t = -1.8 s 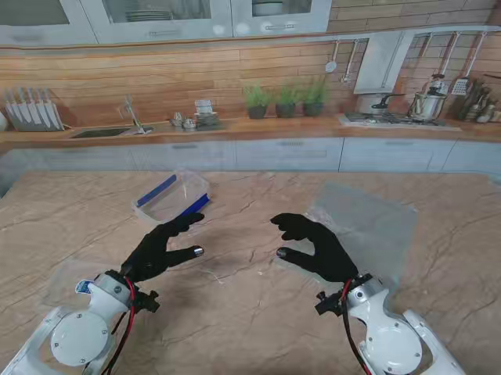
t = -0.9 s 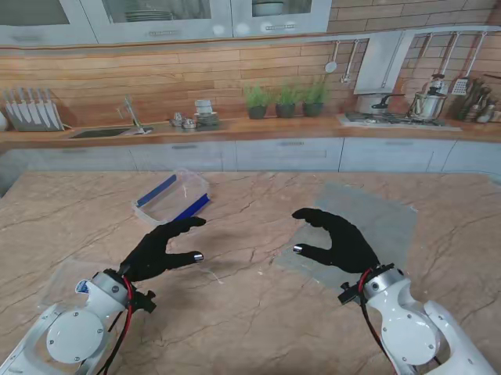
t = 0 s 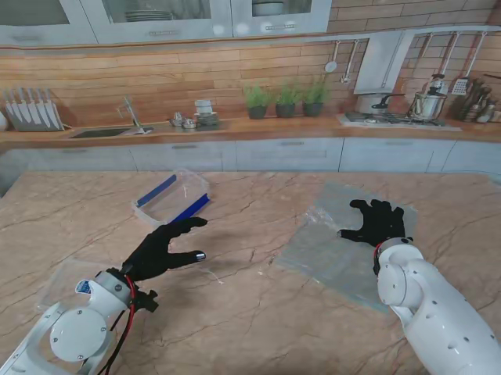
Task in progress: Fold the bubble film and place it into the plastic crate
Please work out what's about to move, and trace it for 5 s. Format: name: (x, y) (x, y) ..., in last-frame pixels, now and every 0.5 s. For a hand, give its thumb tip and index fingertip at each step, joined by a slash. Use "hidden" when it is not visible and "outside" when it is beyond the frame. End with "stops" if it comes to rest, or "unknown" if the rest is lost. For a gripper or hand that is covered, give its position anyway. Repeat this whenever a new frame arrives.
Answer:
translucent blue bubble film: (352, 241) (353, 241) (331, 236) (301, 245) (278, 257) (280, 264) (283, 271) (283, 276) stops
left robot hand: (204, 256)/(207, 222) (204, 255)/(206, 221) (202, 252)/(204, 219) (200, 252)/(201, 219) (198, 252)/(200, 220) (199, 253)/(201, 221) (200, 253)/(202, 221) (200, 253)/(202, 221) (213, 241)/(211, 208) (230, 218)/(230, 201) (236, 223)/(237, 208)
right robot hand: (339, 233)/(351, 204) (334, 248)/(344, 221) (311, 244)/(317, 217) (280, 252)/(282, 227) (255, 263)/(255, 240) (257, 267)/(259, 243) (260, 271)/(264, 246) (259, 269)/(264, 242) (270, 252)/(274, 224) (298, 233)/(302, 209) (309, 228)/(313, 206)

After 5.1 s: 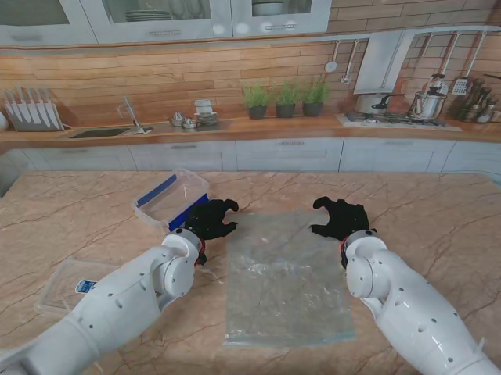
translucent blue bubble film: (283, 276) (283, 276) (283, 276) (284, 276) (284, 276) (283, 274) (283, 272) (288, 264) (287, 250) (287, 242) (281, 246)
left robot hand: (236, 224)/(237, 209) (241, 233)/(239, 218) (245, 238)/(241, 222) (245, 238)/(242, 222) (244, 236)/(242, 222) (242, 231)/(242, 221) (240, 225)/(241, 220) (239, 219)/(240, 214) (235, 206)/(238, 200) (229, 196)/(235, 192) (229, 194)/(235, 191)
right robot hand: (310, 228)/(315, 205) (312, 230)/(317, 207) (312, 233)/(318, 210) (311, 234)/(317, 214) (310, 231)/(313, 216) (308, 225)/(310, 214) (307, 219)/(306, 212) (303, 206)/(301, 200) (300, 191)/(298, 184) (305, 182)/(304, 175) (306, 193)/(305, 186)

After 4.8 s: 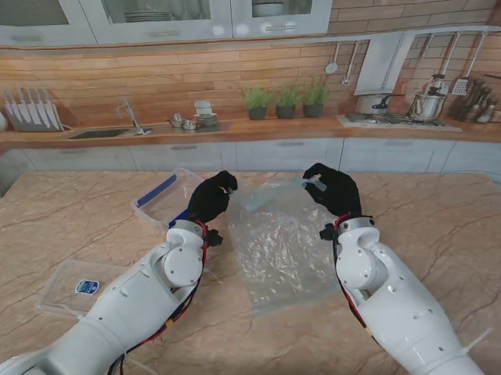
translucent blue bubble film: (283, 243) (280, 250) (277, 258) (274, 267) (271, 279) (271, 285) stops
left robot hand: (230, 192)/(236, 188) (228, 197)/(234, 194) (227, 202)/(233, 200) (223, 214)/(230, 212) (218, 231)/(227, 231) (212, 250)/(221, 249) (209, 263)/(218, 264) (207, 274)/(216, 277) (211, 285)/(215, 276) (213, 278)/(214, 264) (238, 265)/(240, 252)
right robot hand: (305, 185)/(305, 178) (307, 206)/(305, 198) (309, 226)/(306, 219) (309, 247)/(305, 238) (309, 272)/(303, 258) (311, 286)/(305, 268) (313, 285)/(308, 263) (315, 281)/(312, 257) (315, 284)/(312, 262) (320, 296)/(315, 271) (325, 297)/(319, 269)

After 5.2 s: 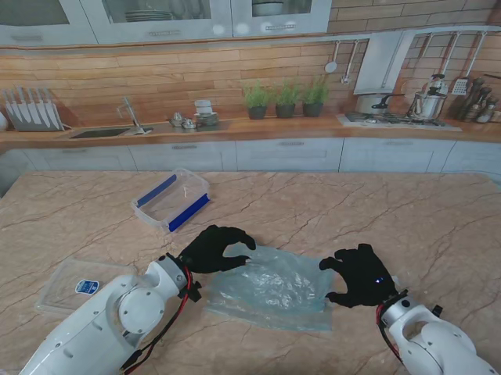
translucent blue bubble film: (271, 287) (271, 287) (271, 286) (272, 287) (273, 288) (275, 291) (276, 295) (276, 297) (281, 294) (286, 290) (289, 288)
left robot hand: (250, 259)/(254, 248) (262, 255)/(265, 245) (262, 261)/(263, 254) (262, 268)/(260, 262) (266, 273)/(260, 268) (271, 279)/(262, 272) (275, 285)/(265, 277) (275, 290)/(267, 283) (275, 290)/(269, 284) (280, 275)/(276, 271) (285, 264)/(282, 261)
right robot hand: (326, 295)/(320, 267) (326, 286)/(321, 259) (324, 276)/(320, 251) (323, 267)/(324, 246) (322, 270)/(328, 249) (319, 279)/(325, 254) (320, 284)/(323, 262) (313, 269)/(312, 259) (318, 256)/(316, 247) (317, 248)/(315, 239) (313, 242)/(311, 234)

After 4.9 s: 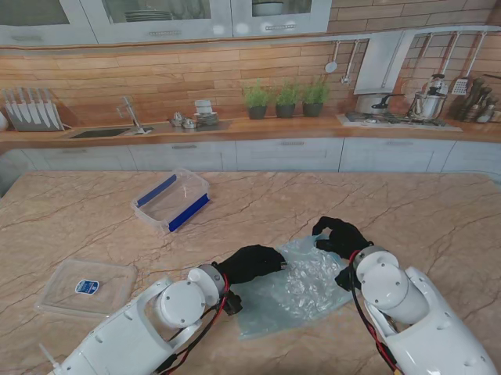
translucent blue bubble film: (290, 288) (286, 288) (282, 288) (276, 291) (273, 291) (273, 291) (274, 291) (274, 291) (271, 289) (269, 288) (268, 281)
left robot hand: (286, 266)/(283, 262) (284, 257)/(281, 257) (283, 248)/(279, 252) (277, 243)/(273, 250) (279, 251)/(266, 249) (278, 263)/(262, 250) (278, 266)/(261, 251) (276, 268)/(261, 251) (265, 265)/(254, 248) (258, 266)/(244, 250) (258, 264)/(241, 246)
right robot hand: (316, 242)/(314, 234) (301, 242)/(299, 235) (287, 242)/(285, 236) (276, 249)/(273, 237) (273, 250)/(267, 236) (275, 247)/(269, 232) (273, 252)/(267, 233) (270, 255)/(263, 234) (288, 254)/(287, 230) (289, 256)/(292, 243) (275, 252)/(279, 241)

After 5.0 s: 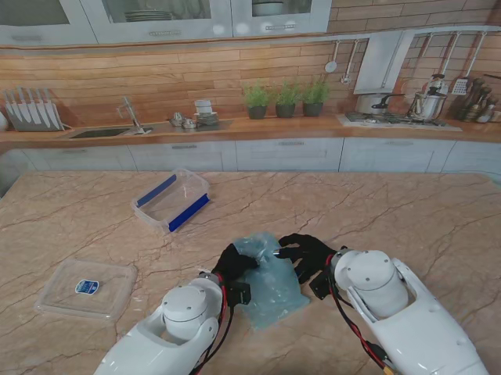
translucent blue bubble film: (268, 281) (264, 277) (262, 272) (261, 269) (265, 264) (273, 252) (286, 239) (296, 233) (302, 232) stops
left robot hand: (258, 264)/(241, 246) (254, 261)/(236, 244) (254, 260)/(235, 242) (256, 261)/(238, 237) (259, 252)/(248, 228) (251, 234)/(246, 213) (227, 227)/(228, 204) (204, 222)/(207, 197) (193, 208)/(192, 185) (203, 205)/(196, 182) (203, 208)/(193, 184)
right robot hand: (275, 252)/(279, 241) (269, 258)/(273, 244) (263, 259)/(272, 242) (260, 260)/(273, 242) (267, 254)/(280, 236) (277, 241)/(290, 219) (288, 229)/(301, 203) (298, 224)/(311, 197) (305, 224)/(319, 198) (308, 224)/(322, 198) (307, 224)/(324, 198)

